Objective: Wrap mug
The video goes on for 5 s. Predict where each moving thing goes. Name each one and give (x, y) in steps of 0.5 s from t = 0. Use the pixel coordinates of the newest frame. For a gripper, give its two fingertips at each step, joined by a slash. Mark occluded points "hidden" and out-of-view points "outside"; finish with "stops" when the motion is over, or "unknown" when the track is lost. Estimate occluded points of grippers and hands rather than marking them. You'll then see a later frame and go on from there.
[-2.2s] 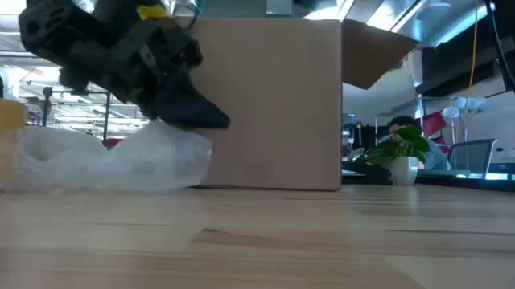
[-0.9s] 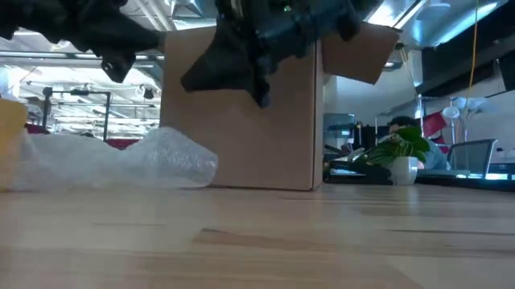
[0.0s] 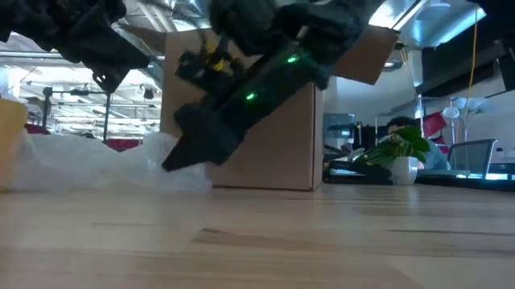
bubble wrap sheet: (108, 162) (113, 150) (132, 100) (204, 106) (173, 113) (167, 119) (247, 122) (274, 118) (252, 121) (245, 119) (245, 119)
left gripper: (149, 62)/(109, 92) (144, 60)/(107, 91) (141, 58)/(104, 91) (134, 60)/(99, 93) (122, 104)/(87, 122) (103, 171)/(81, 166) (122, 170)/(106, 173) (111, 177)/(103, 178) stops
right gripper: (163, 168)/(181, 144) (182, 134)/(185, 128) (198, 22)/(205, 21) outside (286, 86)/(284, 79) (277, 64)/(282, 61) (405, 41)/(410, 40) (418, 21)/(425, 22) (358, 12)/(390, 14) outside outside

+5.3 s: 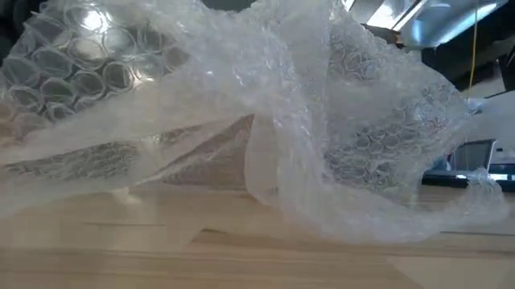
bubble wrap sheet: (245, 119) (245, 119) (245, 119) (257, 124) (300, 136) (291, 157) (283, 177) (278, 188) (278, 187) (278, 186) (268, 206)
left gripper: (113, 177)/(105, 178) (113, 177)/(105, 178) (113, 177)/(105, 178) (110, 177)/(102, 178) (101, 178)/(94, 178) (102, 178)/(96, 178) (104, 177)/(98, 178) (108, 174)/(103, 176) (118, 169)/(112, 171) (128, 163)/(121, 166) (92, 190)/(84, 193)
right gripper: outside (481, 166)/(513, 201) (463, 172)/(506, 205) (447, 163)/(483, 174) (480, 24)/(491, 29) outside outside outside outside (381, 138)/(391, 138) (342, 137)/(351, 137)

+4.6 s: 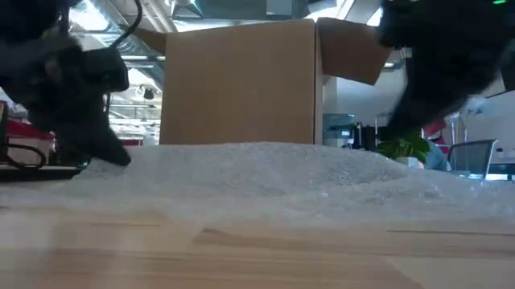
bubble wrap sheet: (278, 186) (266, 210) (262, 218) stops
left gripper: (130, 162)/(123, 165) (82, 197)/(75, 200) (171, 114)/(121, 112) (124, 87)/(82, 96) (86, 66)/(50, 85) (59, 56)/(27, 79) (40, 53)/(9, 77) (32, 63)/(0, 80) (56, 65)/(0, 100) (75, 71)/(0, 128) (78, 75)/(4, 122)
right gripper: (381, 138)/(391, 138) (332, 136)/(341, 136) (332, 137)/(341, 137) (328, 135)/(339, 136) (324, 131)/(348, 130) (320, 127)/(375, 118) (316, 124)/(390, 111) (315, 122)/(389, 111) (313, 120)/(389, 111) (309, 116)/(385, 110) (310, 116)/(385, 110)

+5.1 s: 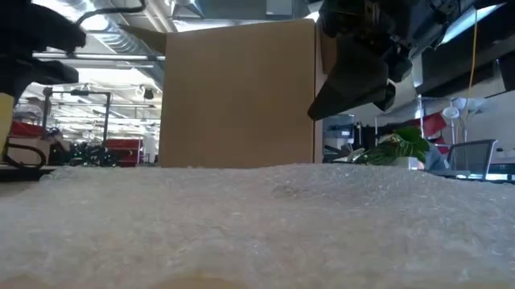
bubble wrap sheet: (262, 220) (262, 220) (262, 220) (262, 220) (260, 218) (257, 215) (257, 212) stops
yellow mug: (0, 135) (29, 99) (122, 83) (254, 80) (264, 106) (243, 140) (243, 114) (243, 113) (246, 136) stops
left gripper: (78, 76)/(5, 120) (115, 58)/(60, 81) (176, 50)/(141, 62) (254, 45)/(246, 52) (258, 69)/(257, 74) (245, 100)/(245, 104) (242, 71)/(243, 76) (243, 71)/(244, 75) (252, 94)/(247, 97) (257, 75)/(239, 68) (218, 69)/(188, 55)
right gripper: (310, 116)/(385, 110) (350, 101)/(411, 99) (410, 97)/(455, 109) (469, 111)/(502, 141) (480, 112)/(510, 144) (479, 109)/(509, 141) (479, 109)/(509, 141) (479, 108)/(509, 140) (479, 108)/(509, 140) (481, 110)/(511, 142) (485, 114)/(513, 144)

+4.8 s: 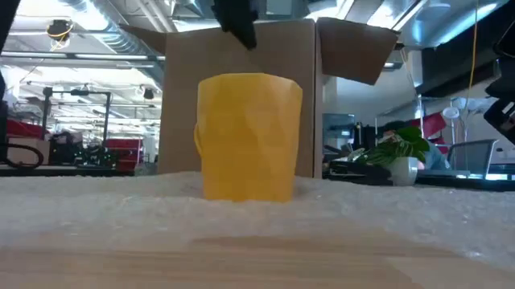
bubble wrap sheet: (257, 210) (257, 210) (257, 210) (257, 210) (257, 210) (257, 210) (259, 210) (266, 202) (276, 171) (268, 155) (262, 151)
left gripper: (253, 48)/(225, 31) (167, 100)/(133, 92) (130, 133)/(89, 133) (161, 99)/(106, 121) (164, 98)/(106, 121) (168, 98)/(105, 121) (171, 97)/(105, 121) (170, 97)/(106, 119) (165, 94)/(108, 118) (140, 33)/(98, 80) (123, 24)/(85, 71)
right gripper: (485, 114)/(513, 144) outside outside outside outside outside outside (473, 120)/(481, 126) (377, 23)/(385, 28) (249, 15)/(257, 20) (218, 13)/(226, 19)

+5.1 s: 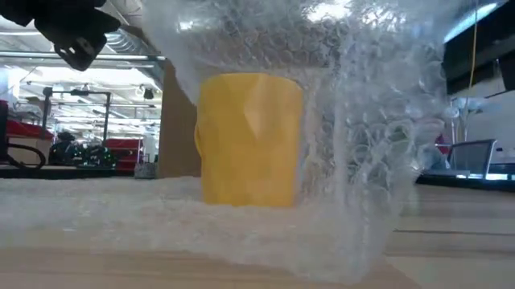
bubble wrap sheet: (261, 150) (258, 147) (255, 150) (224, 152) (179, 148) (158, 139) (165, 146) (173, 144) (171, 146) (171, 145) (169, 149)
yellow mug: (249, 140) (249, 140) (249, 140) (246, 140) (238, 140) (224, 140) (227, 140) stops
left gripper: (121, 25)/(82, 71) (103, 56)/(58, 89) (69, 88)/(22, 128) (46, 110)/(4, 152) (59, 116)/(17, 150) (132, 85)/(77, 117) (151, 42)/(109, 90) (165, 44)/(121, 102) (147, 55)/(109, 97) (139, 32)/(92, 78) (165, 40)/(129, 88)
right gripper: (217, 12)/(225, 18) (237, 31)/(263, 37) (255, 30)/(287, 35) (244, 44)/(269, 48) (216, 70)/(231, 74) (196, 72)/(215, 80) (189, 88)/(221, 100) (185, 52)/(217, 64) (177, 64)/(213, 80) (201, 92)/(229, 100) (201, 92)/(229, 100)

